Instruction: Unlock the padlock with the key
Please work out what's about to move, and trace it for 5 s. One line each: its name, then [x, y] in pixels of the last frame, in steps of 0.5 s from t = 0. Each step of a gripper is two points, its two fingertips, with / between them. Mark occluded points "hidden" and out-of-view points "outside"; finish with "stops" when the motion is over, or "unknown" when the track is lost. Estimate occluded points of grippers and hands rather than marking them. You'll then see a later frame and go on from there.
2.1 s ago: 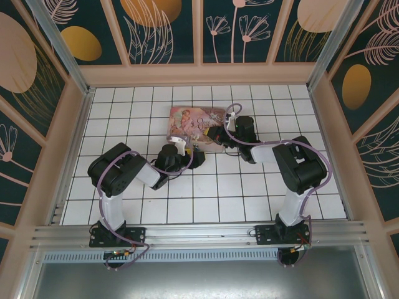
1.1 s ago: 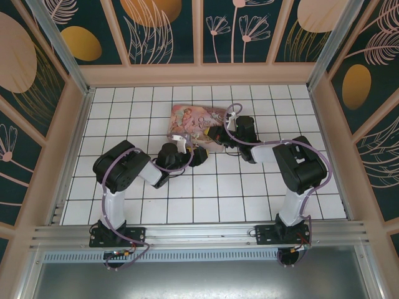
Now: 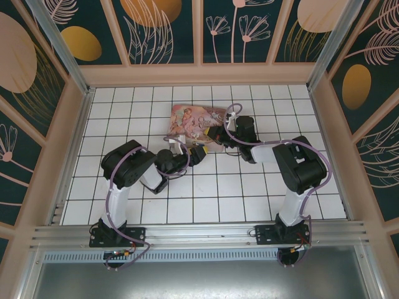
pink illustrated box: [198, 128] [198, 128] [198, 128] [198, 128] [198, 128] [199, 128] [202, 128] [204, 129] stops
small metal key: hidden hidden hidden hidden hidden hidden [215, 164] [213, 163] [209, 162] [206, 160] [205, 158]
robot's right gripper: [206, 132]/[206, 132] [206, 132]/[206, 132] [206, 132]/[206, 132] [206, 132]/[206, 132] [206, 132]/[206, 132] [207, 129]/[207, 129] [218, 154]/[218, 154] [216, 164]/[216, 164] [210, 164]/[210, 164] [209, 160]/[209, 160] [207, 158]/[207, 158]

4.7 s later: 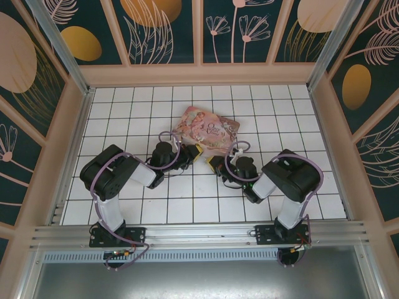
pink illustrated box: [206, 132] [206, 132] [205, 131] [204, 130] [202, 129] [200, 127] [198, 127] stops
small metal key: [206, 159] [205, 158] [204, 156] [203, 154] [202, 151] [201, 149] stops
robot's left gripper: [201, 151]/[202, 150] [201, 151]/[202, 150] [201, 151]/[201, 150] [200, 150]/[200, 149] [199, 148]/[199, 147] [198, 146]/[198, 145] [196, 146]/[197, 144] stops
robot's right gripper: [208, 159]/[208, 159] [207, 158]/[207, 158] [206, 156]/[206, 156] [205, 154]/[205, 154] [204, 151]/[204, 151] [203, 149]/[203, 149] [201, 148]/[201, 148] stops

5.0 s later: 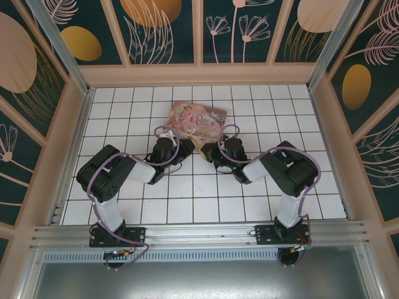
small metal key: [199, 147] [199, 147] [199, 147] [201, 148] [203, 149] [204, 148] [204, 146] [205, 147] [206, 148] stops
robot's left gripper: [194, 145]/[195, 144] [195, 145]/[196, 145] [195, 143]/[196, 142] [198, 144]/[199, 143] [200, 146]/[201, 145] [200, 142]/[201, 141] [199, 140]/[200, 140] [199, 140]/[200, 139] [202, 143]/[203, 143] [202, 139]/[203, 139] [204, 140]/[205, 140]
robot's right gripper: [199, 148]/[199, 148] [200, 148]/[200, 149] [200, 146]/[200, 146] [202, 148]/[202, 148] [205, 149]/[205, 149] [204, 146]/[204, 146] [203, 145]/[203, 145] [203, 145]/[203, 145] [206, 149]/[206, 149] [206, 145]/[206, 145] [207, 148]/[207, 148]

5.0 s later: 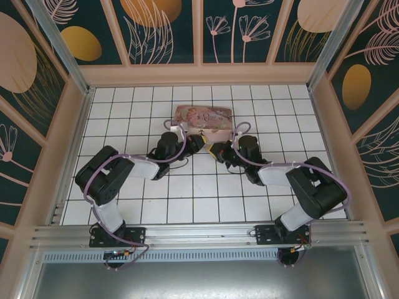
small blue padlock: [203, 135] hidden hidden hidden [201, 146] stops
small metal key: [208, 146] [214, 158] [216, 163] [216, 163] [216, 163] [216, 163] hidden hidden hidden hidden hidden
robot's left gripper: [204, 140]/[205, 140] [201, 153]/[202, 153] [201, 153]/[202, 152] [201, 153]/[203, 152] [195, 156]/[202, 153] [187, 154]/[198, 149] [180, 150]/[192, 144] stops
robot's right gripper: [207, 148]/[207, 148] [200, 129]/[200, 129] [210, 139]/[210, 139] [213, 147]/[216, 151] [209, 144]/[214, 149] [213, 135]/[219, 139] [209, 159]/[218, 160] [210, 162]/[219, 161] [212, 162]/[217, 161] [211, 162]/[212, 162] [207, 154]/[207, 154]

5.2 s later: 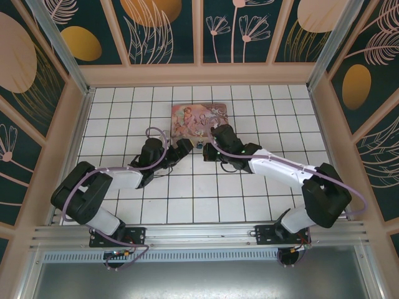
robot's left gripper: [184, 153]/[193, 144] [189, 150]/[193, 139] [185, 152]/[191, 141] [184, 152]/[190, 142] [183, 153]/[190, 143] [181, 155]/[188, 145] [179, 153]/[185, 143] stops
robot's right gripper: [206, 151]/[206, 151] [203, 141]/[203, 141] [208, 166]/[208, 166] [202, 167]/[213, 168] [197, 172]/[208, 172] [198, 172]/[208, 172] [198, 171]/[204, 171] [202, 172]/[202, 172] [202, 177]/[210, 177] [203, 174]/[214, 174] [201, 174]/[211, 174]

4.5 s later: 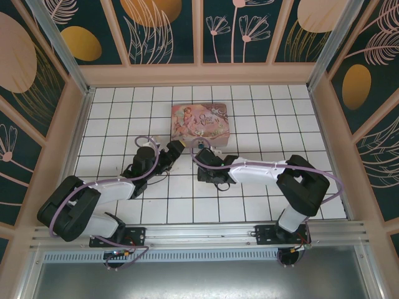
robot's left gripper: [177, 155]/[184, 145] [177, 155]/[184, 145] [177, 155]/[184, 145] [177, 157]/[185, 147] [178, 157]/[185, 147] [178, 157]/[185, 147] [178, 157]/[185, 147] [178, 157]/[186, 147] [178, 158]/[185, 148] [178, 158]/[186, 149] [188, 156]/[192, 145]
robot's right gripper: [203, 174]/[214, 174] [201, 174]/[211, 174] [202, 176]/[202, 176] [202, 165]/[202, 165] [208, 173]/[209, 174] [204, 171]/[216, 173] [202, 175]/[213, 175] [203, 176]/[208, 176] [202, 174]/[202, 174] [205, 166]/[205, 166] [207, 152]/[207, 152]

